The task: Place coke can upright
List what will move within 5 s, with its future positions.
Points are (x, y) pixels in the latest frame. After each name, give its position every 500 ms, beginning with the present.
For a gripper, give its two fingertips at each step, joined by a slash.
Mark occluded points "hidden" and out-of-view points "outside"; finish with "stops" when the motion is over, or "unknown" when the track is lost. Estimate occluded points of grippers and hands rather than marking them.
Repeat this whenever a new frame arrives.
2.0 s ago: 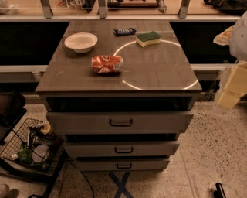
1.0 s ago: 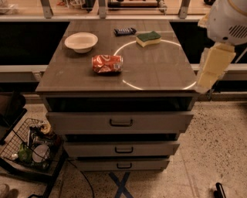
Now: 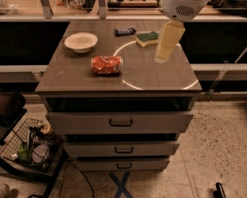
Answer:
robot gripper: (160, 61)/(162, 5) (158, 61)/(159, 7) (147, 65)/(148, 15) (137, 69)/(137, 21) (127, 73)/(126, 27) (118, 77)/(116, 33) (110, 80)/(109, 37) (108, 82)/(108, 39) (105, 82)/(107, 41) (102, 77)/(103, 51) (100, 74)/(101, 56)

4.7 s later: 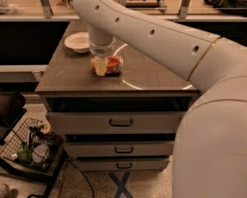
red coke can: (107, 65) (106, 64) (106, 64) (108, 59) (113, 46) (118, 33) (119, 23) (119, 21) (118, 41) (106, 51) (104, 46)
robot gripper: (101, 75)/(102, 55) (100, 74)/(101, 57) (99, 73)/(101, 57) (101, 68)/(102, 52) (105, 53)/(107, 38) (109, 39)/(112, 24) (110, 28)/(112, 14) (109, 24)/(111, 11) (108, 43)/(110, 29) (97, 52)/(101, 39) (96, 47)/(100, 35)

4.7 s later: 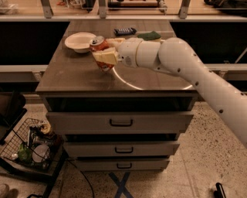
red coke can: (102, 54) (105, 42) (108, 30) (110, 26) (109, 37) (107, 47) (106, 52) (104, 55) (103, 55) stops
robot gripper: (94, 56)/(98, 43) (97, 43)/(101, 31) (100, 31)/(104, 19) (102, 26)/(106, 14) (101, 37)/(105, 26) (99, 47)/(104, 35) (98, 53)/(103, 41) (97, 57)/(102, 45) (96, 57)/(101, 45) (93, 60)/(107, 44) (91, 62)/(114, 43)

